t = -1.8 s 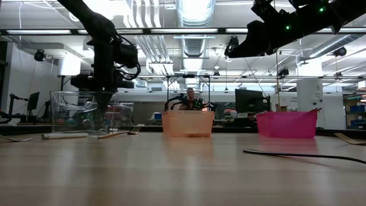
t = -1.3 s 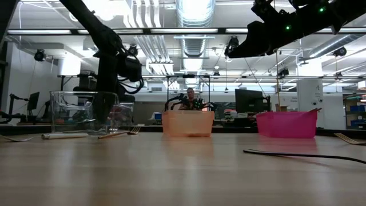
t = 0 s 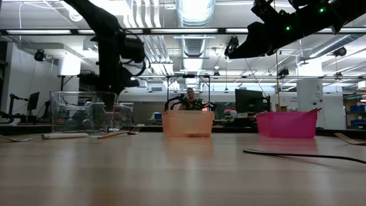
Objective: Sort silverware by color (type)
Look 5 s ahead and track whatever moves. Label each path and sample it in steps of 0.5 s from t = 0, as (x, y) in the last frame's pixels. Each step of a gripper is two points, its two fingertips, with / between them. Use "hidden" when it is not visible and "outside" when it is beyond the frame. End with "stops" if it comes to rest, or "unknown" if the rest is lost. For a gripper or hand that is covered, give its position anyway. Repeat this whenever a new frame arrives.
robot's left gripper: (109, 110)/(110, 111) (141, 89)/(143, 89) (185, 42)/(186, 42) (178, 47)/(179, 47) (165, 51)/(166, 51) (165, 52)/(166, 52) (168, 49)/(168, 48) stops
robot's right gripper: (229, 57)/(232, 57) (228, 57)/(230, 58) (236, 82)/(237, 88) (256, 116)/(257, 119) (312, 129)/(312, 129) (353, 123)/(351, 122) (365, 116)/(361, 113) outside outside outside outside

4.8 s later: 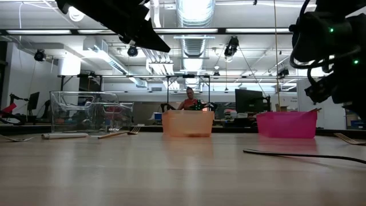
gold fork: (359, 142) (357, 143) (345, 131) (319, 102) (298, 84) (297, 84) (298, 94) (299, 109) (299, 112) (295, 116) (292, 120)
robot's right gripper: outside outside (364, 137)/(364, 137) (299, 100)/(299, 100) (275, 84)/(275, 84) (285, 88)/(285, 88) (289, 97)/(289, 97) (292, 114)/(293, 113) (292, 118)/(292, 118) (288, 120)/(289, 120) (284, 122)/(284, 122)

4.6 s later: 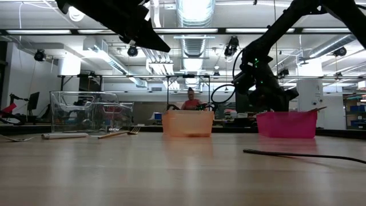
robot's left gripper: (168, 49)/(168, 49) (168, 49)/(168, 49) (168, 49)/(168, 49) (168, 49)/(168, 49) (168, 49)/(168, 49) (169, 46)/(170, 46) (164, 59)/(165, 58) (136, 89)/(137, 88) (76, 112)/(78, 112) (62, 117)/(63, 117) (53, 126)/(60, 128)
robot's right gripper: (287, 121)/(287, 121) (283, 123)/(283, 122) (282, 123)/(282, 123) (281, 123)/(284, 123) (281, 114)/(285, 114) (250, 82)/(253, 83) (252, 66)/(252, 68) (254, 73)/(254, 75) (252, 76)/(252, 78) (253, 84)/(252, 86) (250, 86)/(250, 87)

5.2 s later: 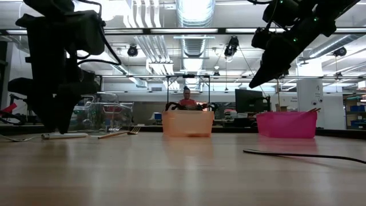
white-handled fork: (47, 137) (47, 137) (46, 137) (56, 126) (97, 87) (152, 55) (191, 88) (229, 120) (252, 140) stops
robot's left gripper: (53, 132)/(62, 133) (50, 138)/(59, 139) (47, 140)/(51, 140) (46, 135)/(47, 135) (104, 86)/(105, 86) (153, 37)/(154, 37) (164, 29)/(164, 29) (167, 68)/(167, 68) (176, 59)/(176, 59) (176, 53)/(176, 53) (183, 20)/(183, 20)
robot's right gripper: (250, 86)/(250, 87) (250, 86)/(250, 87) (250, 86)/(250, 87) (251, 86)/(250, 87) (243, 74)/(242, 77) (217, 43)/(212, 51) (190, 17)/(186, 29) (198, 54)/(195, 61) (251, 120)/(243, 120) (254, 153)/(248, 149) (260, 171)/(258, 170)

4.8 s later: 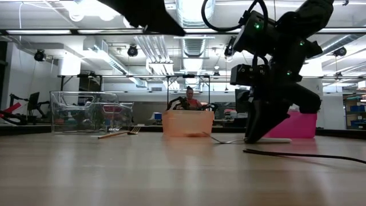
white-handled fork: (249, 140) (249, 140) (210, 93) (178, 81) (182, 104) (184, 111) (186, 114) (188, 127) (188, 129) (189, 131) (189, 132)
robot's left gripper: (183, 33)/(183, 33) (179, 18)/(179, 18) (144, 22)/(144, 22) (133, 22)/(133, 22) (133, 22)/(133, 22) (134, 18)/(134, 18) (135, 13)/(135, 13) stops
robot's right gripper: (262, 171)/(260, 170) (248, 143)/(247, 143) (206, 91)/(206, 92) (172, 74)/(174, 74) (181, 103)/(182, 103) (181, 109)/(182, 110) (185, 112)/(186, 112) (186, 123)/(187, 123) (186, 126)/(188, 126) stops

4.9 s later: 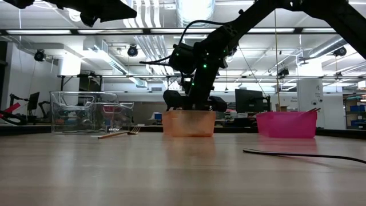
robot's left gripper: (135, 14)/(135, 14) (135, 14)/(135, 14) (135, 14)/(135, 14) (135, 14)/(135, 14) (135, 14)/(135, 14) (135, 14)/(135, 14) (135, 13)/(135, 13) (136, 9)/(136, 9) (166, 8)/(166, 8) (221, 43)/(221, 43) (238, 49)/(238, 49)
robot's right gripper: (186, 125)/(190, 125) (184, 124)/(189, 124) (184, 120)/(188, 120) (183, 105)/(187, 105) (182, 83)/(185, 82) (197, 80)/(197, 80) (223, 86)/(220, 85) (253, 79)/(249, 79) (269, 47)/(265, 48) (277, 7)/(273, 9) outside

